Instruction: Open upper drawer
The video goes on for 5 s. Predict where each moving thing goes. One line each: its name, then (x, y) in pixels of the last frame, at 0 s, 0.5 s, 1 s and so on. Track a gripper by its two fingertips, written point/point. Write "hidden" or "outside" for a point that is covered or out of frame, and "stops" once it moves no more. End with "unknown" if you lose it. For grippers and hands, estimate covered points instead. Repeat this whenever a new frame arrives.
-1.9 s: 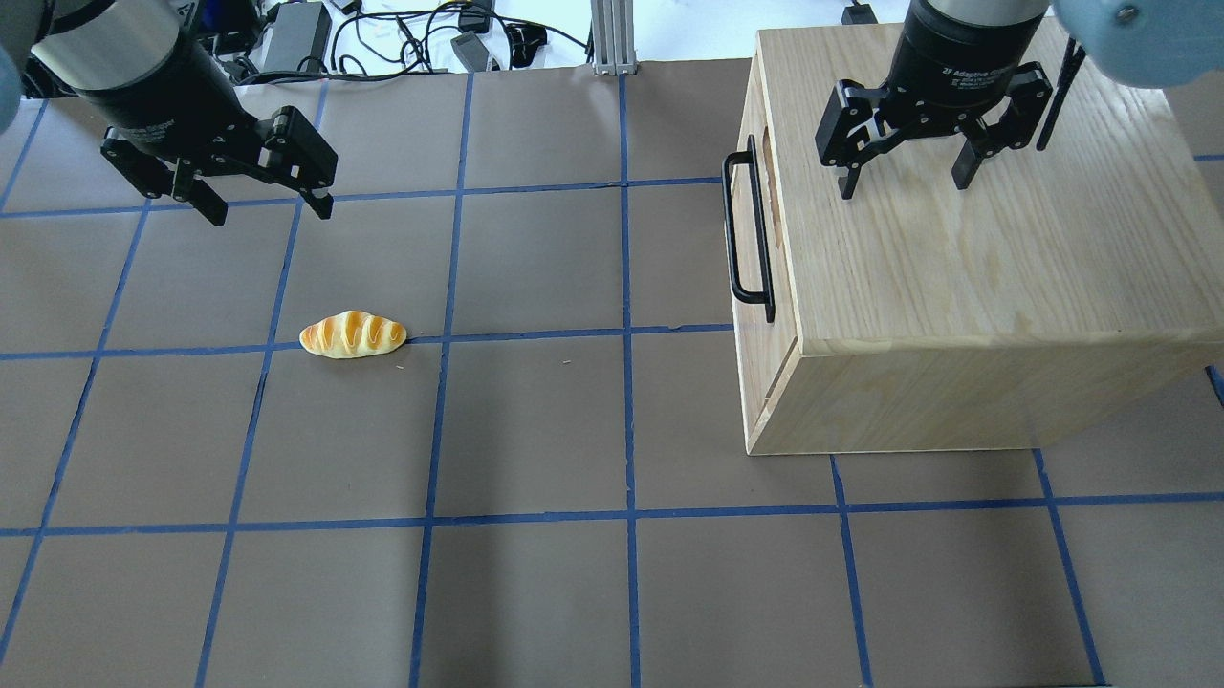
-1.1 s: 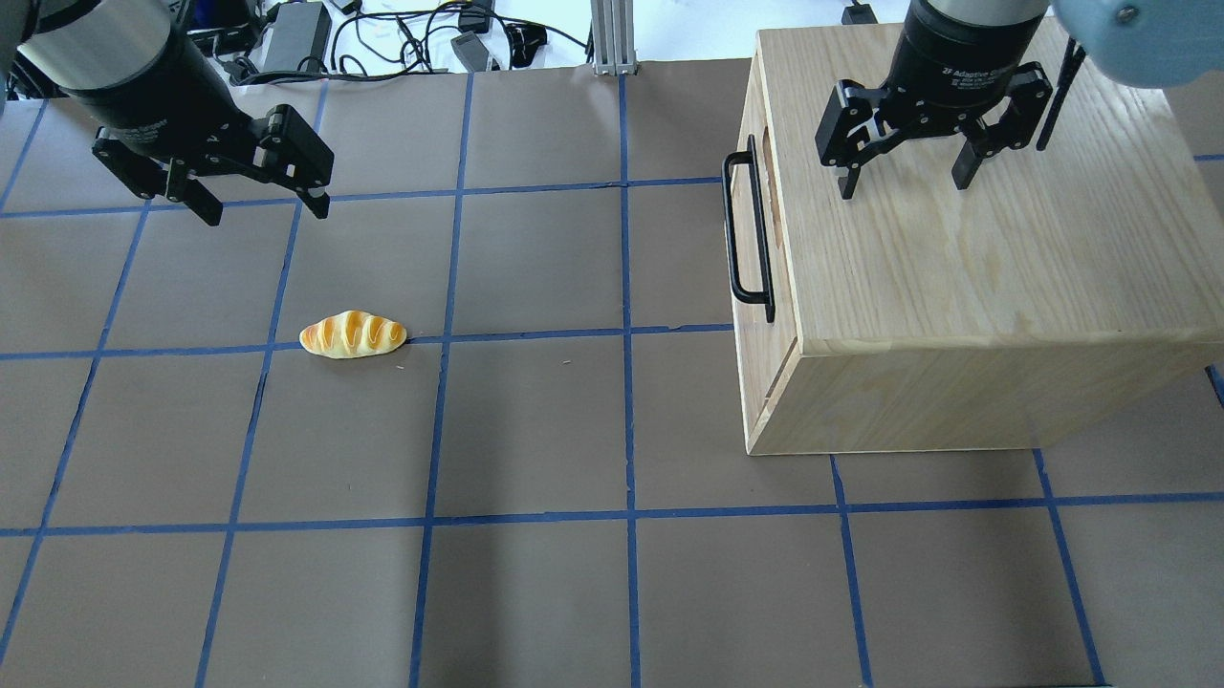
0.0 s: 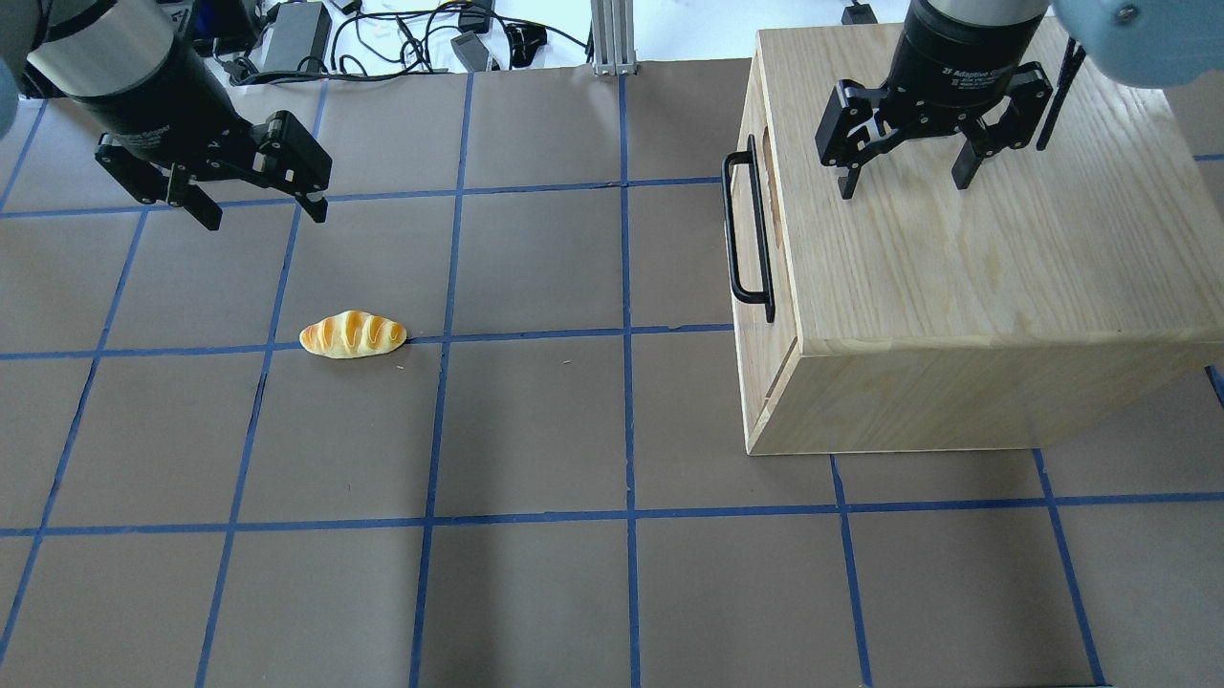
robot's left gripper: (222, 222)/(320, 215) (236, 219)/(332, 212) (293, 199)/(385, 187) (372, 195)/(461, 176) (471, 194)/(557, 167) (560, 198)/(643, 170) (624, 213)/(705, 188) (644, 227)/(725, 204) (650, 232)/(731, 210) stops

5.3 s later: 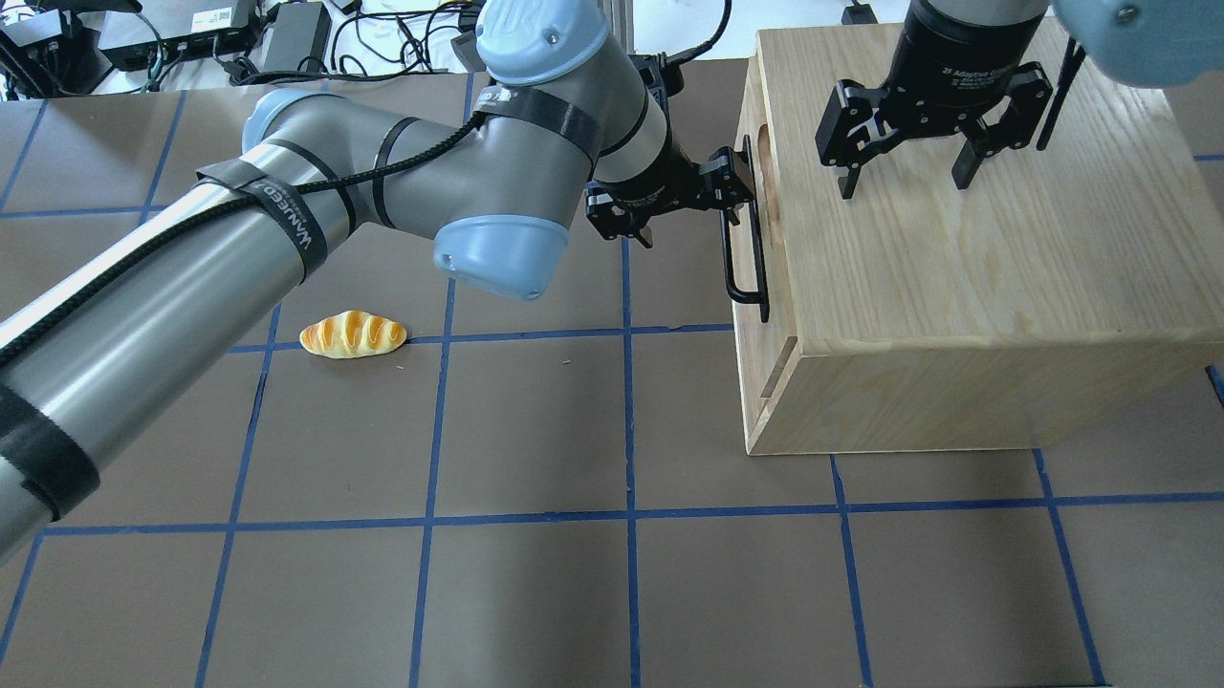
wooden upper drawer with black handle: (920, 226) (914, 226) (899, 227) (884, 227) (873, 227) (861, 227) (856, 227) (843, 228) (827, 229) (815, 229) (805, 229)
robot's left gripper: (652, 239)/(730, 218) (646, 232)/(725, 211) (632, 228)/(711, 208) (614, 224)/(693, 207) (604, 220)/(683, 202) (591, 219)/(670, 201) (587, 218)/(667, 202) (565, 209)/(644, 194) (555, 202)/(634, 190) (540, 197)/(620, 187) (525, 194)/(604, 186)

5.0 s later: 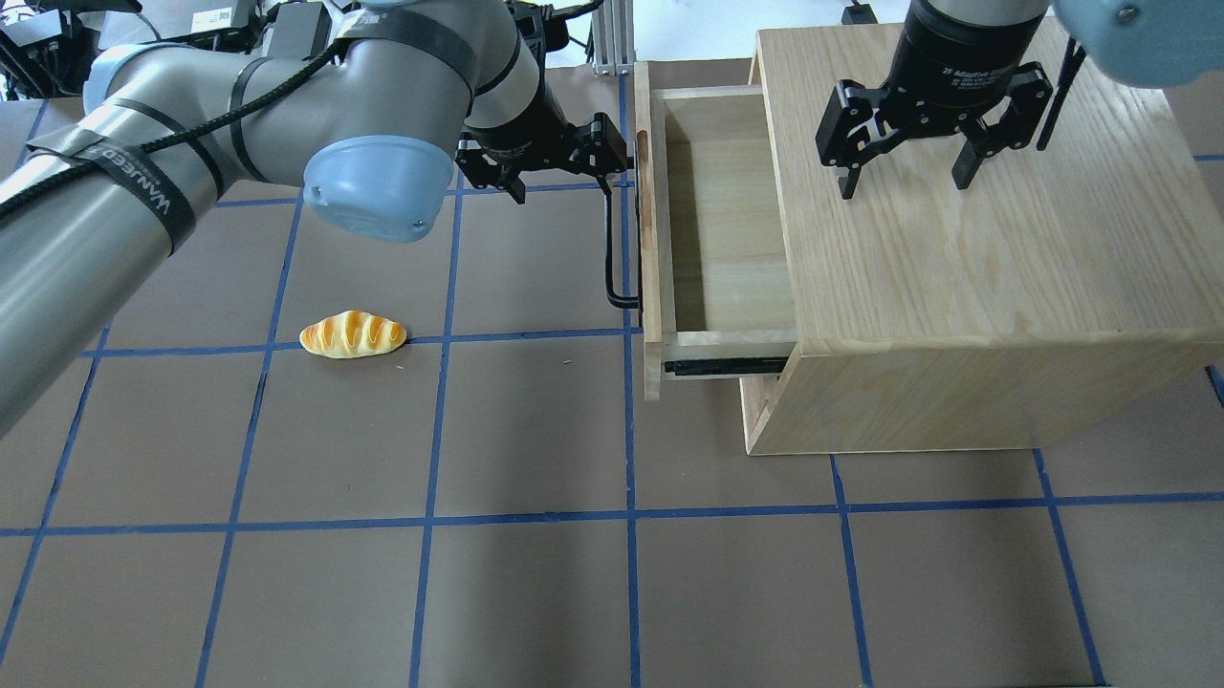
wooden upper drawer with black handle: (805, 229) (805, 229) (805, 229) (805, 229) (800, 229) (795, 229) (791, 229) (786, 230) stops
robot's left gripper: (525, 194)/(604, 186) (522, 193)/(602, 186) (528, 198)/(608, 190) (534, 206)/(614, 198) (530, 205)/(609, 198) (525, 200)/(604, 194) (520, 196)/(599, 191) (514, 193)/(593, 190) (505, 188)/(584, 188) (488, 183)/(572, 182) (386, 151)/(477, 142)

